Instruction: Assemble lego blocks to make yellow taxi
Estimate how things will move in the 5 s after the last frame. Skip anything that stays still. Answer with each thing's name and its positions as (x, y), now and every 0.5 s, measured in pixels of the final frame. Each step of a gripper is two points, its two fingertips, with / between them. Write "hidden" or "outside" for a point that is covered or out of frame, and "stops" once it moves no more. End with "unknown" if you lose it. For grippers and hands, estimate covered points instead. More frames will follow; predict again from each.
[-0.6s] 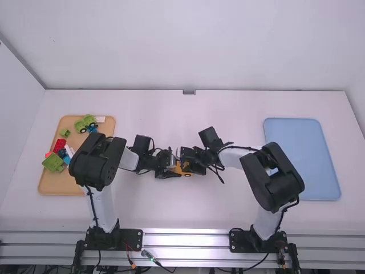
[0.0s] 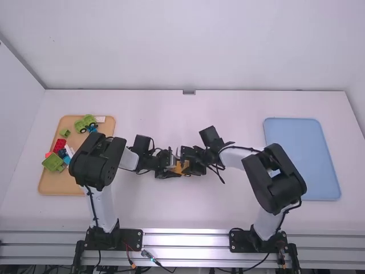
yellow lego taxi: (182, 168) (182, 167) (182, 167) (182, 167) (181, 167) (181, 166) (229, 147) (269, 140) (288, 149) (290, 153) hidden
robot's left gripper: (181, 162)/(181, 174) (181, 161)/(181, 173) (179, 158)/(180, 178) (175, 150)/(176, 172) (163, 143)/(166, 165) (160, 143)/(163, 164) (160, 136)/(164, 159) (160, 132)/(164, 154) (160, 131)/(164, 153) (159, 131)/(165, 152) (150, 121)/(164, 136)
robot's right gripper: (182, 172)/(183, 160) (190, 171)/(191, 151) (190, 172)/(192, 150) (185, 175)/(187, 153) (180, 174)/(182, 154) (181, 171)/(181, 161) (215, 149)/(221, 139) (269, 141)/(281, 138) (281, 151)/(294, 151) (280, 154)/(303, 156) (278, 141)/(303, 143)

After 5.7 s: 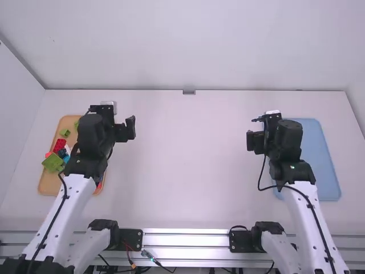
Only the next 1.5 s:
robot's left gripper: (108, 118)/(133, 118) (109, 131)/(128, 132) (116, 153)/(125, 154) (120, 161)/(122, 161)
robot's right gripper: (249, 131)/(275, 127) (255, 132)/(274, 132) (256, 152)/(266, 152) (258, 160)/(260, 160)

